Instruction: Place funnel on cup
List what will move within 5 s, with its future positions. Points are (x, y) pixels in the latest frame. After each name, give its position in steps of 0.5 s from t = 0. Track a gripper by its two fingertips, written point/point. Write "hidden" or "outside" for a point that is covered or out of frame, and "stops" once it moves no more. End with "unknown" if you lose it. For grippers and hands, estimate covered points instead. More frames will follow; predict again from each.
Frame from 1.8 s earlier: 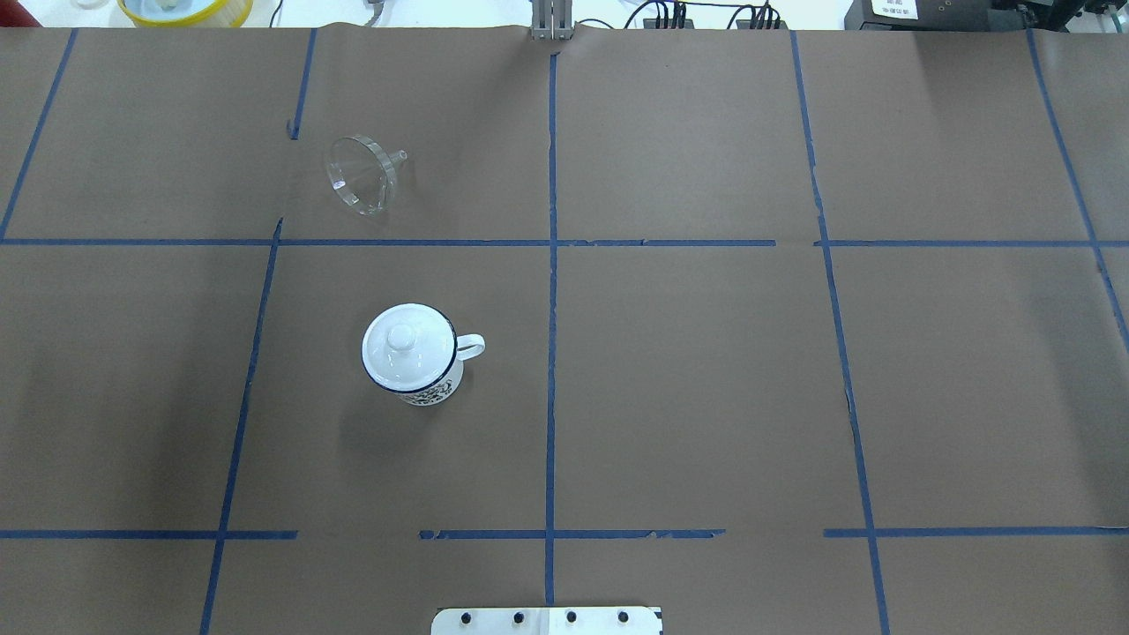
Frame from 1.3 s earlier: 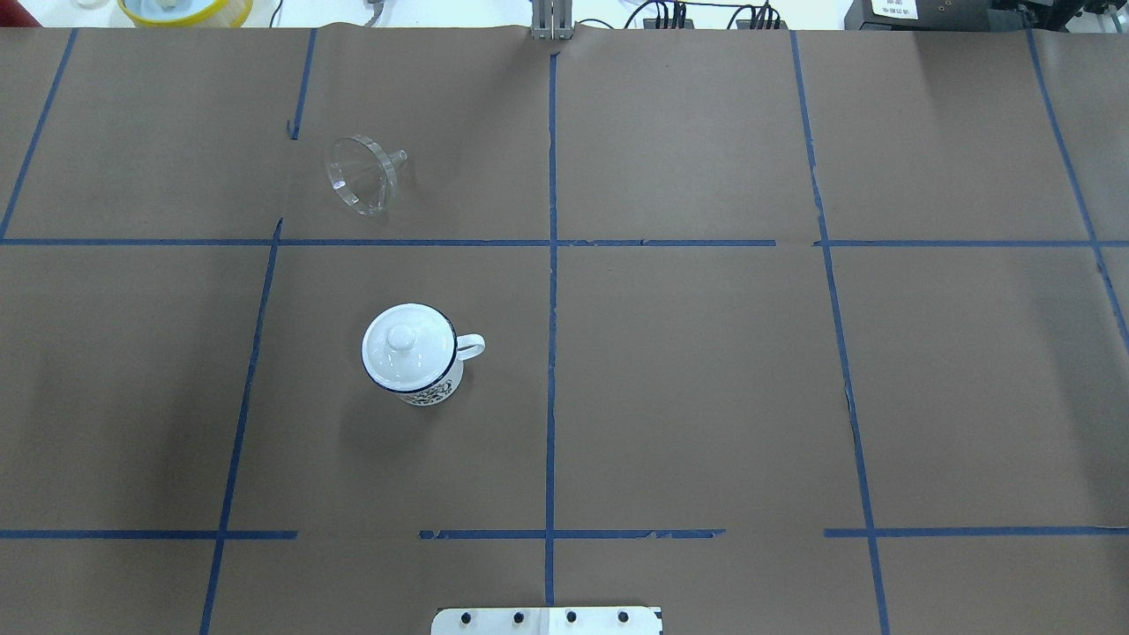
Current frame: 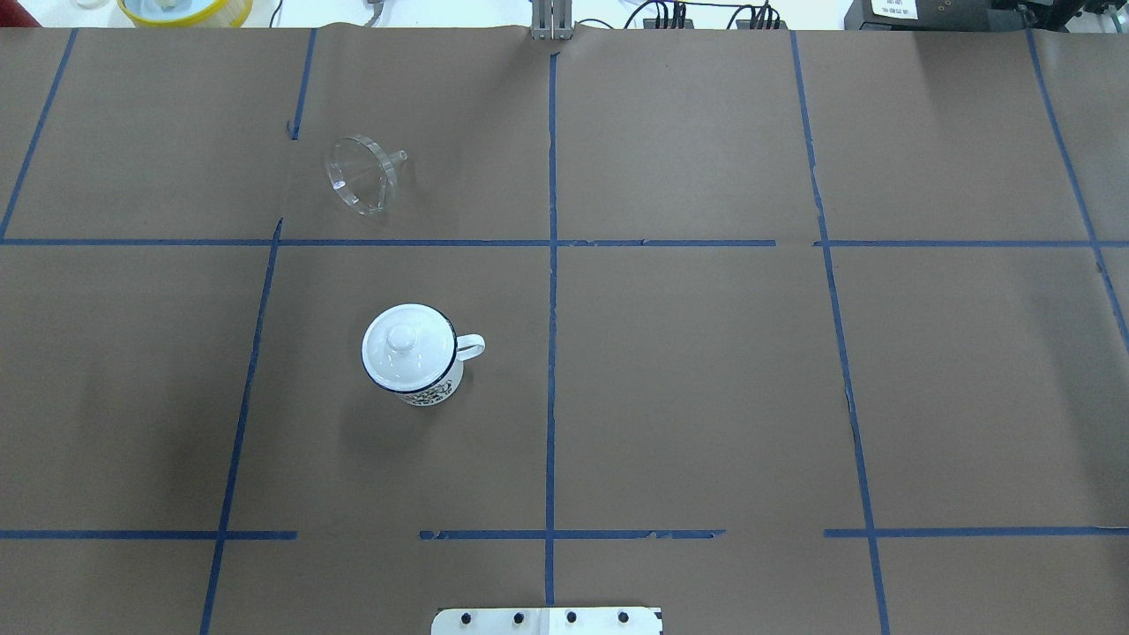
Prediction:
white cup lid: (407, 346) (407, 346) (407, 346) (407, 346) (407, 346) (407, 346) (406, 349) (403, 334) (353, 276) (262, 311) (272, 348)
robot's left gripper: outside outside/(59, 177) (188, 239)/(263, 208) (321, 336)/(393, 299) (353, 348)/(423, 310) (369, 360)/(432, 327) (388, 354)/(416, 340) (387, 333)/(414, 318) (298, 276)/(326, 258) (225, 325)/(253, 309) (271, 369)/(295, 354)

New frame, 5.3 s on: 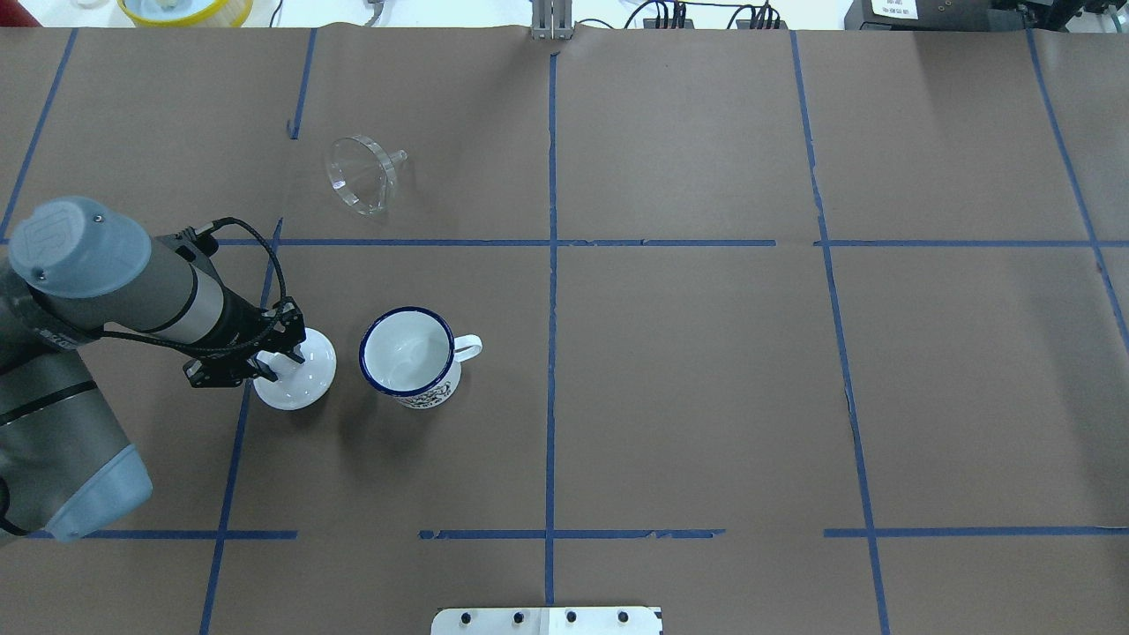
clear funnel: (363, 175) (363, 175) (363, 175) (363, 175) (363, 175) (363, 174) (363, 169) (371, 158) (374, 134) (367, 165) (369, 244)
robot's left gripper: (280, 382)/(305, 366) (260, 360)/(319, 318) (287, 228)/(318, 167) (314, 169)/(318, 102) (333, 163)/(336, 102) (350, 156)/(354, 103) (358, 141)/(360, 118) (363, 120)/(363, 118) (376, 89)/(376, 86) (375, 117)/(376, 114) (385, 208)/(386, 205)

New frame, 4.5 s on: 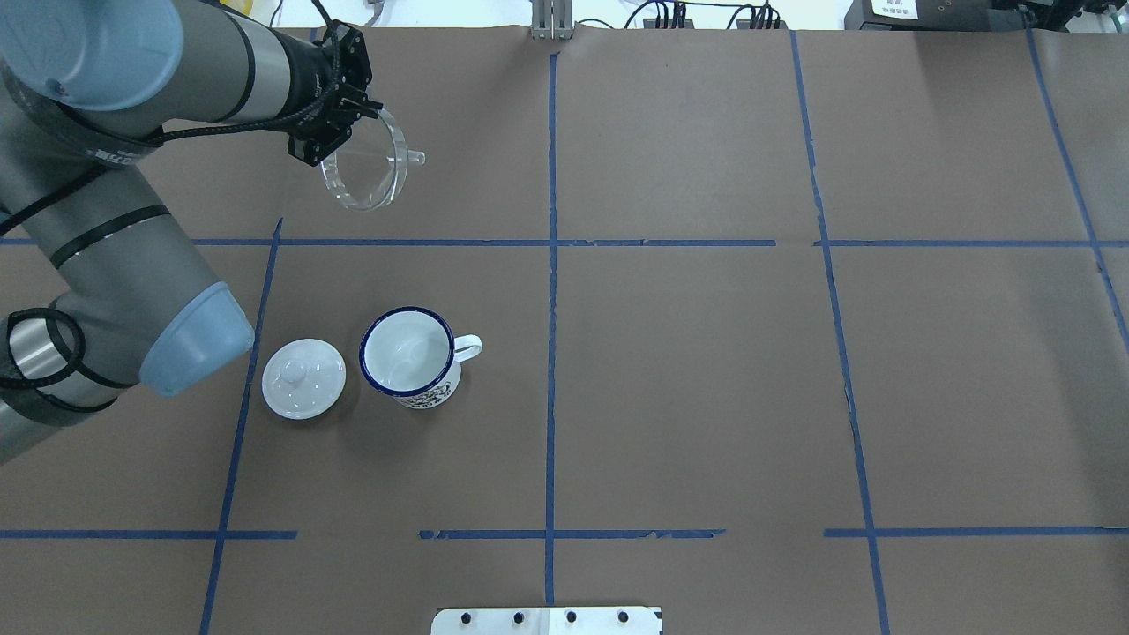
clear funnel: (367, 159) (369, 237) (371, 313) (384, 337) (398, 348) stops
robot's left gripper: (375, 111)/(376, 108) (384, 200)/(386, 197) (391, 263)/(393, 261) (406, 290)/(408, 288) (420, 315)/(422, 313) (431, 314)/(433, 311) (413, 322)/(449, 292) (284, 239)/(357, 209) (64, 173)/(147, 162) outside outside

